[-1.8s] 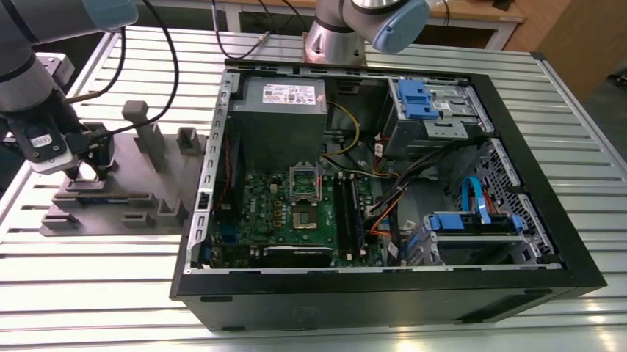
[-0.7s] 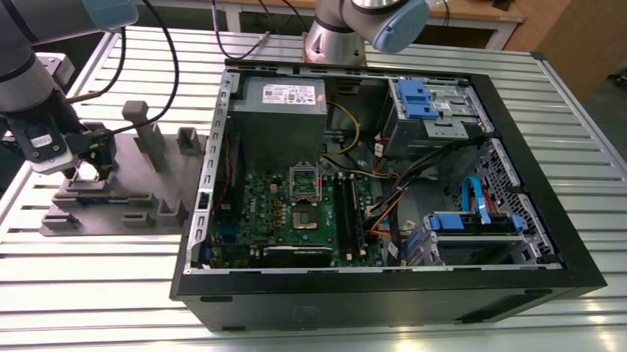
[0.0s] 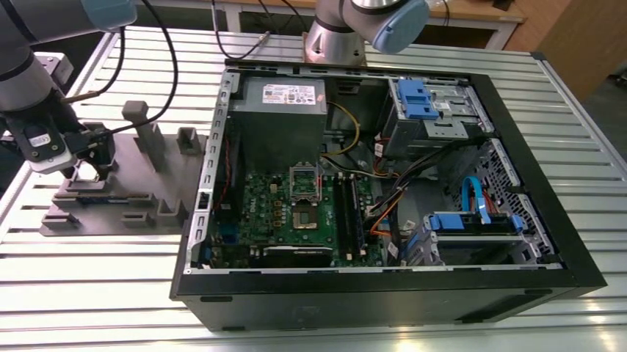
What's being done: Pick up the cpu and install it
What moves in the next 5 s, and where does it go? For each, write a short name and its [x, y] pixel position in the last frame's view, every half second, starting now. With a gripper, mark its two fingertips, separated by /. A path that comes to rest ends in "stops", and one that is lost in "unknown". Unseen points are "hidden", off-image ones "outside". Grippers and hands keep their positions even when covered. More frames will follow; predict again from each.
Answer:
silver square CPU chip: [87, 173] [87, 173] [87, 173] [87, 173] [87, 173] [87, 173] [85, 170] [83, 167] [82, 164] [80, 161] [77, 158]
gripper: [109, 180]/[77, 180] [109, 180]/[77, 180] [109, 179]/[77, 180] [107, 180]/[80, 180] [107, 180]/[81, 180] [106, 179]/[82, 180] [104, 177]/[80, 178] [102, 175]/[77, 175] [100, 172]/[75, 173] [98, 170]/[73, 170] [95, 166]/[70, 167]

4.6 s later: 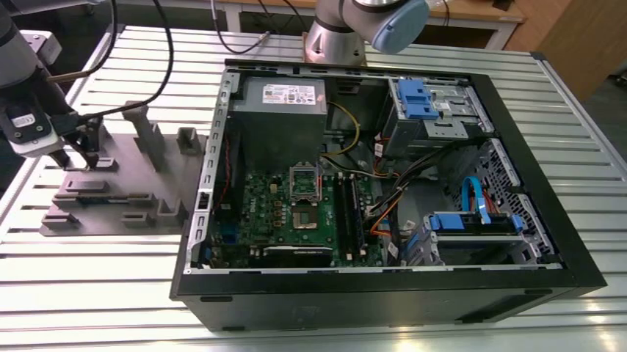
silver square CPU chip: [79, 160] [76, 157] [74, 155] [73, 154] [72, 154] [71, 152] [70, 150] [69, 149] stops
gripper: [97, 169]/[72, 169] [95, 166]/[69, 166] [92, 162]/[66, 163] [92, 162]/[66, 163] [92, 162]/[66, 163] [91, 162]/[65, 162] [90, 160]/[64, 160] [88, 158]/[62, 158] stops

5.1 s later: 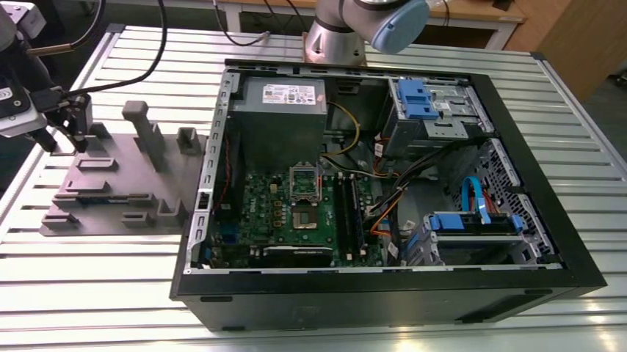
silver square CPU chip: [67, 145] [66, 144] [65, 143] [65, 143] [64, 142] [63, 141] [61, 139] [60, 138] [59, 136] stops
gripper: [86, 155]/[59, 155] [85, 154]/[59, 155] [85, 154]/[59, 155] [84, 153]/[57, 153] [83, 152]/[56, 152] [82, 150]/[54, 150] [81, 148]/[53, 149] [79, 147]/[52, 147] [78, 145]/[50, 145] stops

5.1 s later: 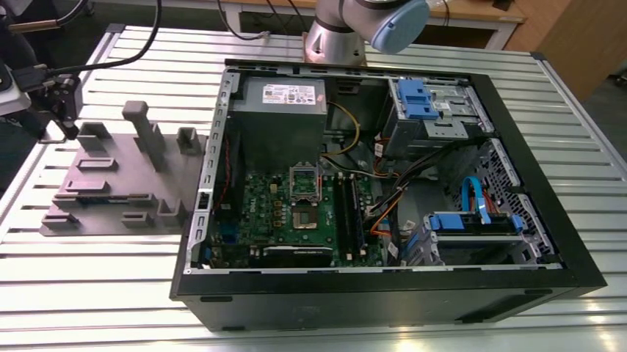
silver square CPU chip: [57, 133] [56, 132] [55, 130] [53, 128] [50, 125] [48, 123] [46, 120] [43, 117] [41, 114] [39, 111] [36, 109]
gripper: [76, 142]/[48, 142] [75, 142]/[47, 142] [74, 141]/[46, 141] [73, 139]/[44, 139] [71, 136]/[42, 136] [68, 133]/[39, 133] [65, 129]/[36, 129] [63, 127]/[33, 127] [62, 124]/[31, 124] [59, 121]/[29, 121] [57, 118]/[26, 118]

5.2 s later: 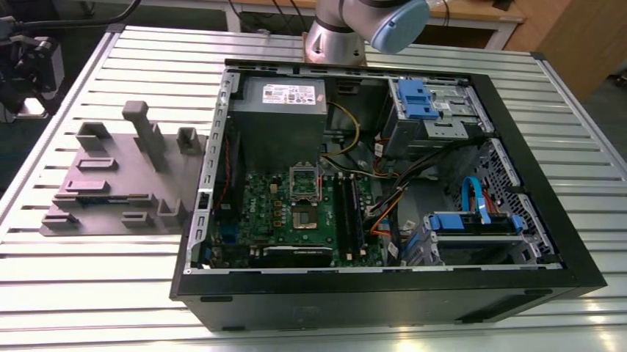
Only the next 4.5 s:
silver square CPU chip: [35, 108] [32, 103] [29, 100] [25, 96] stops
gripper: [56, 117]/[25, 117] [54, 114]/[22, 114] [51, 110]/[19, 110] [48, 106]/[16, 106] stops

